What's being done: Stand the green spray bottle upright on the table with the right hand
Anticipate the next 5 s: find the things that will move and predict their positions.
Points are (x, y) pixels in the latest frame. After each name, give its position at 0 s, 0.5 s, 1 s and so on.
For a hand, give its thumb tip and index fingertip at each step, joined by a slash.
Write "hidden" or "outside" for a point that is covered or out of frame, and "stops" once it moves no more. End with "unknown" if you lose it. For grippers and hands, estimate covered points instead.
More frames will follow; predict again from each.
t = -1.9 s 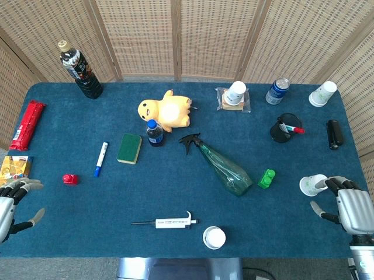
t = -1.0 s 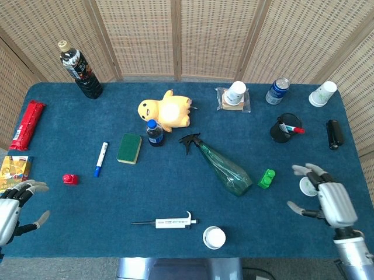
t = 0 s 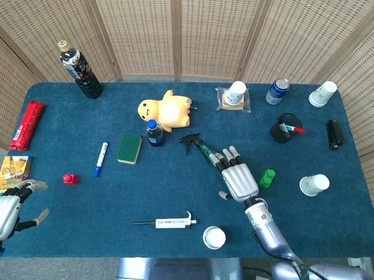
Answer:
green spray bottle: (222, 167) (223, 159) (227, 159) (228, 159) (228, 159) (228, 159) (227, 163) (221, 163) (210, 152) (209, 144) (216, 146)
right robot hand: (220, 192)/(210, 155) (239, 173)/(228, 137) (230, 187)/(217, 150) (217, 190)/(204, 157) (206, 183)/(196, 153) (208, 177)/(199, 149) (208, 175)/(199, 152) (203, 169)/(197, 146) (196, 152)/(199, 131) (205, 138)/(216, 118) (211, 144)/(223, 124)

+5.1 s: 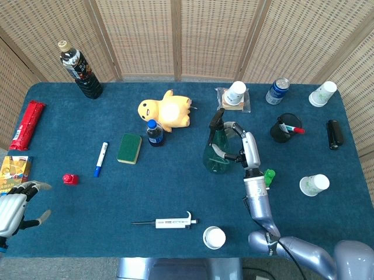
green spray bottle: (217, 146) (222, 149) (223, 152) (225, 153) (225, 153) (225, 153) (225, 153) (226, 152) (227, 151) stops
left robot hand: (50, 211)/(51, 187) (52, 212)/(53, 188) (53, 213)/(54, 189) (53, 213)/(55, 189) (54, 213)/(55, 188) (54, 213)/(56, 188) (55, 212)/(56, 188) (55, 212)/(57, 188) (55, 212)/(57, 188) (55, 212)/(58, 187) (57, 212)/(60, 186)
right robot hand: (213, 145)/(224, 125) (216, 149)/(227, 130) (218, 153)/(229, 134) (222, 155)/(233, 135) (224, 156)/(236, 135) (224, 156)/(236, 135) (225, 156)/(236, 134) (226, 154)/(238, 134) (228, 152)/(237, 132) (231, 151)/(233, 131) (241, 152)/(243, 131)

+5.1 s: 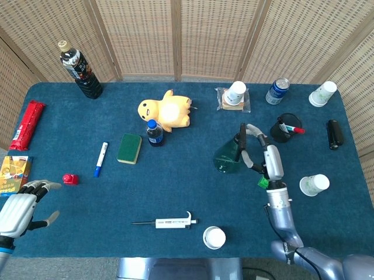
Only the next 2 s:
left robot hand: (58, 212)/(61, 186) (54, 211)/(56, 185) (40, 214)/(40, 188) (29, 219)/(26, 193) (25, 222)/(22, 195)
right robot hand: (243, 152)/(245, 131) (270, 153)/(268, 148) (288, 161)/(286, 158) (302, 171)/(302, 166) (316, 175)/(316, 170)

